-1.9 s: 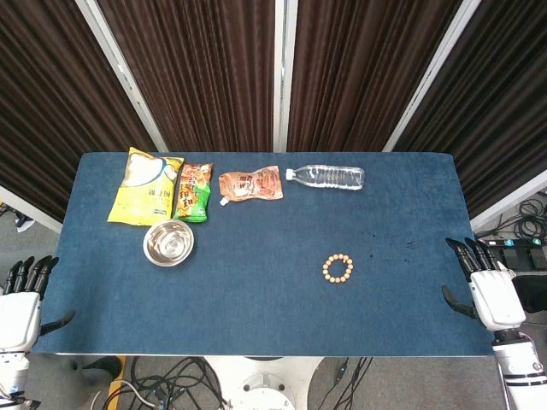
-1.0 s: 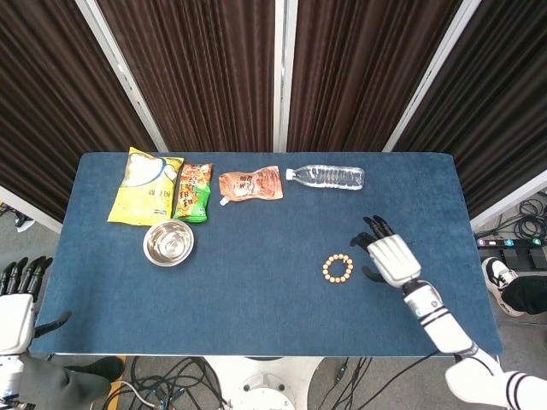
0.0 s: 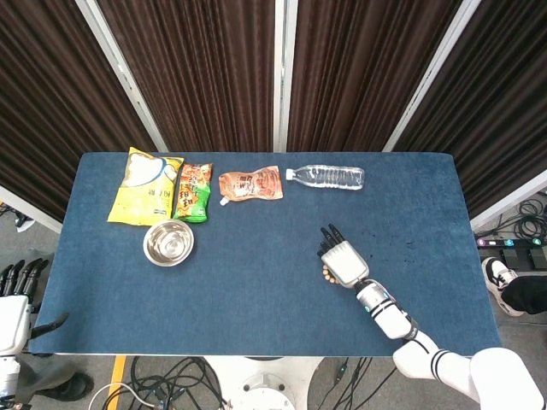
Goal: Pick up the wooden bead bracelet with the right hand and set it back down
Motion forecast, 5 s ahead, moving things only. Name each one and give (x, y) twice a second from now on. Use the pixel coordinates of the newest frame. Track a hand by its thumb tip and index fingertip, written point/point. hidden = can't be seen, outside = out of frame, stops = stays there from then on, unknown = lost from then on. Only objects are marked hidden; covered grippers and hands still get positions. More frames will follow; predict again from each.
wooden bead bracelet: (338, 268) (339, 264) (332, 269) (323, 273) (315, 269) (315, 264) (319, 261) (320, 257) (323, 255) (327, 253) (330, 250)
left robot hand: (67, 314)/(48, 261) (68, 313)/(48, 260) (75, 309)/(57, 255) (78, 307)/(62, 253) (80, 307)/(64, 253) (80, 309)/(65, 255) (79, 310)/(65, 255) (78, 310)/(63, 255) stops
right robot hand: (329, 261)/(319, 255) (335, 259)/(329, 250) (338, 260)/(336, 254) (324, 267)/(319, 268) (312, 266)/(309, 266) (326, 254)/(307, 258) (331, 256)/(307, 254) (310, 274)/(305, 252) (313, 273)/(308, 250) (317, 272)/(312, 248) (319, 268)/(318, 246)

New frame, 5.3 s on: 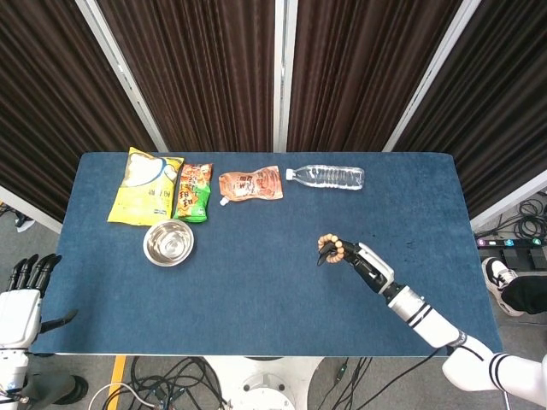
wooden bead bracelet: (331, 248) (331, 245) (339, 245) (341, 244) (342, 243) (342, 243) (340, 243) (337, 237) (340, 232) (329, 240) (322, 247)
right robot hand: (318, 265)/(321, 247) (320, 264)/(320, 244) (328, 263)/(325, 237) (331, 262)/(326, 236) (333, 262)/(327, 236) (333, 262)/(327, 235) (332, 262)/(326, 235) (324, 255)/(326, 228) (325, 251)/(328, 225) (331, 255)/(327, 227) (365, 249)/(357, 213)

